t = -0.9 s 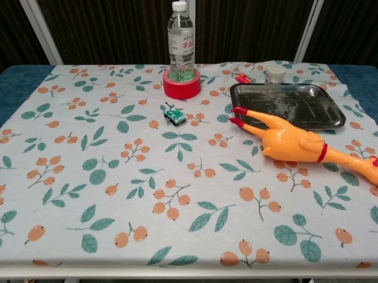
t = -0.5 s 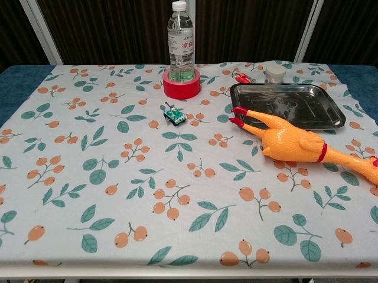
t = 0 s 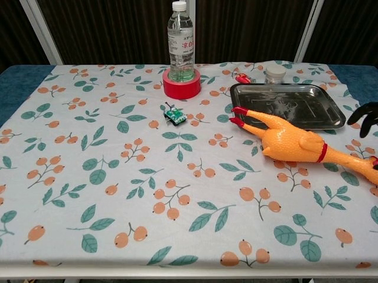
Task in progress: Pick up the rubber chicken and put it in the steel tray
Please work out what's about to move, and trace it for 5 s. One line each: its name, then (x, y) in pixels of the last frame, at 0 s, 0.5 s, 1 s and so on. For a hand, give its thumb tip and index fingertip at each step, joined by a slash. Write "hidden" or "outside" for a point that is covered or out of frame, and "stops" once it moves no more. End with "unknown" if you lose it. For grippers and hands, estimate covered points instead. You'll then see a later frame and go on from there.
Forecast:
orange rubber chicken: (307, 146) (307, 146) (301, 136) (270, 88) (192, 25) (135, 9) (112, 10) (111, 11) (117, 8) (122, 7) (124, 13)
left robot hand: outside outside outside outside (36, 36)/(12, 0) (71, 44)/(52, 2) (77, 38)/(62, 3) (86, 39)/(67, 5) (90, 18)/(67, 17) (87, 29)/(66, 20) (83, 52)/(68, 16)
right robot hand: (374, 166)/(348, 123) (335, 169)/(320, 136) (325, 147)/(309, 121) (294, 92)/(275, 59) (217, 27)/(204, 0) (165, 8)/(159, 0) (136, 10)/(136, 0) (132, 9)/(135, 0) (139, 11)/(142, 2) (144, 12)/(148, 3) (145, 19)/(149, 6)

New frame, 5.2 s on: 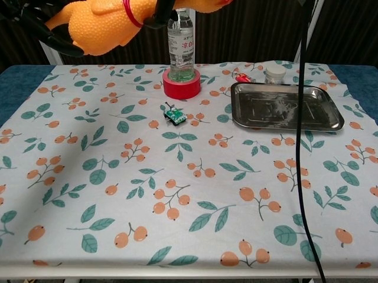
orange rubber chicken: (124, 16) (124, 15) (125, 16) (129, 16) (130, 20) (130, 20) (130, 21) (132, 23) (147, 20) (209, 26) (307, 55)
left robot hand: (83, 52)/(69, 16) (95, 41)/(73, 26) (94, 35)/(73, 30) (95, 31)/(76, 32) (96, 41)/(78, 24) (92, 55)/(79, 19) (94, 52)/(79, 20) (94, 49)/(78, 19) (80, 44)/(64, 13) (61, 33)/(46, 7) outside
right robot hand: (145, 23)/(149, 8) (145, 22)/(149, 9) (151, 27)/(150, 14) (163, 27)/(152, 18) (165, 29)/(153, 21) (164, 30)/(152, 22) (164, 32)/(152, 24) (169, 37)/(158, 29) (191, 36)/(177, 27) (251, 43)/(232, 35) (340, 73)/(324, 67)

